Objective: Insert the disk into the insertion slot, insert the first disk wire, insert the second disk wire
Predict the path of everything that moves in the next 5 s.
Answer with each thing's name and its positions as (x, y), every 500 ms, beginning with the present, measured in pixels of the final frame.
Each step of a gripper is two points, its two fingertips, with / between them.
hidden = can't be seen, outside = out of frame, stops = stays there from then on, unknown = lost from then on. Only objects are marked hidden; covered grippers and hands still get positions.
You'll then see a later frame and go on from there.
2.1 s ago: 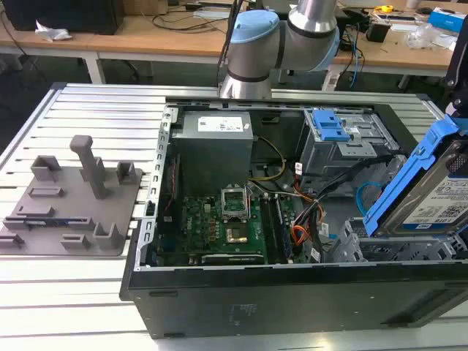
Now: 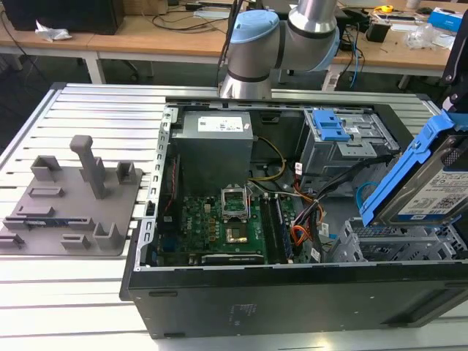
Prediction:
hard disk in blue caddy: (442, 176) (443, 177) (444, 178) (445, 178) (446, 179) (445, 176) (442, 172) (439, 171) (436, 173) (434, 177) (433, 178)
gripper: (438, 140)/(453, 161) (437, 139)/(453, 161) (439, 141)/(454, 162) (441, 142)/(456, 163) (441, 142)/(457, 163) (438, 139)/(454, 160) (434, 136)/(448, 156) (430, 135)/(444, 155) (428, 138)/(442, 158) (426, 141)/(440, 161) (425, 143)/(439, 162)

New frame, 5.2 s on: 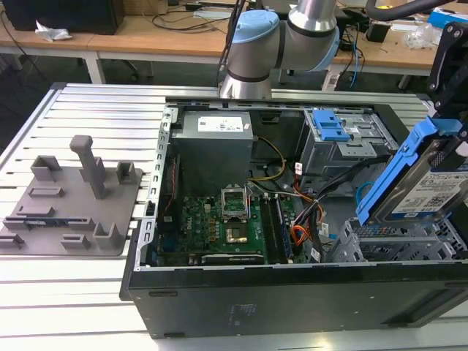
hard disk in blue caddy: (433, 178) (432, 180) (431, 181) (430, 183) (428, 186) (425, 188) (423, 192) (419, 197) (415, 202) (411, 208) (406, 216)
gripper: (425, 143)/(439, 162) (424, 144)/(438, 164) (424, 146)/(437, 166) (422, 148)/(436, 168) (420, 151)/(433, 171) (419, 154)/(431, 173) (417, 157)/(429, 176) (413, 162)/(425, 182) (409, 167)/(421, 186) (404, 174)/(415, 194) (398, 182)/(408, 201)

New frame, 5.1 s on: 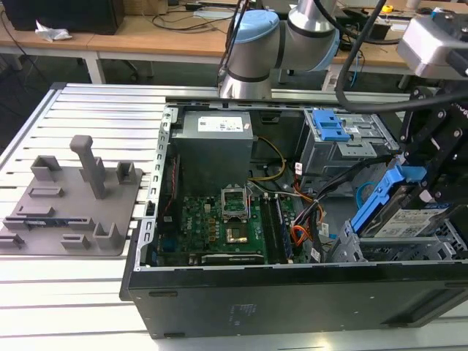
hard disk in blue caddy: (405, 217) (387, 239) (380, 248) stops
gripper: (398, 183)/(408, 202) (394, 178)/(411, 211) (393, 175)/(413, 212) (393, 175)/(413, 212) (393, 175)/(413, 212) (393, 175)/(413, 212) (396, 177)/(417, 214) (395, 174)/(416, 208) (389, 165)/(410, 194) (397, 177)/(423, 205) (402, 185)/(430, 211)

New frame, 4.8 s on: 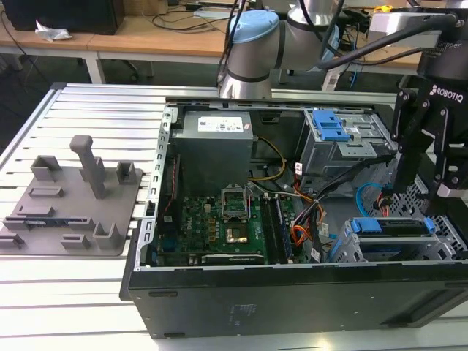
gripper: (401, 182)/(428, 209) (402, 186)/(430, 212) (407, 186)/(435, 211) (409, 184)/(436, 207) (407, 179)/(434, 200) (410, 171)/(438, 187) (403, 165)/(428, 179) (399, 165)/(423, 179) (399, 160)/(421, 172) (394, 165)/(415, 177) (391, 171)/(410, 183)

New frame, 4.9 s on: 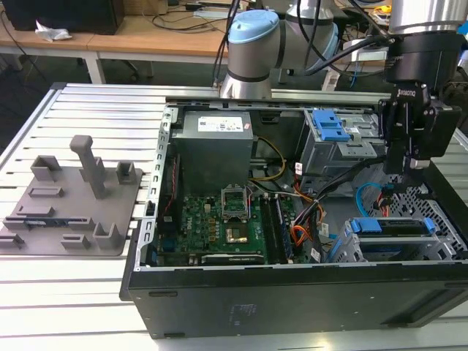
gripper: (391, 170)/(411, 183) (392, 174)/(406, 183) (392, 176)/(405, 185) (390, 179)/(404, 188) (391, 181)/(401, 188) (390, 179)/(400, 186) (390, 180)/(400, 187) (390, 180)/(400, 186) (391, 182)/(398, 186) stops

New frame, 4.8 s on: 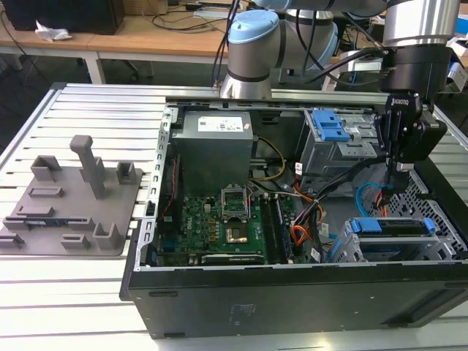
gripper: (393, 183)/(396, 185) (394, 183)/(396, 185) (395, 185)/(398, 186) (395, 186)/(397, 188) (398, 188)/(401, 190) (403, 193)/(405, 195) (400, 191)/(403, 194) (399, 191)/(402, 194) (403, 193)/(405, 196) (404, 195)/(407, 198) (407, 199)/(409, 202)

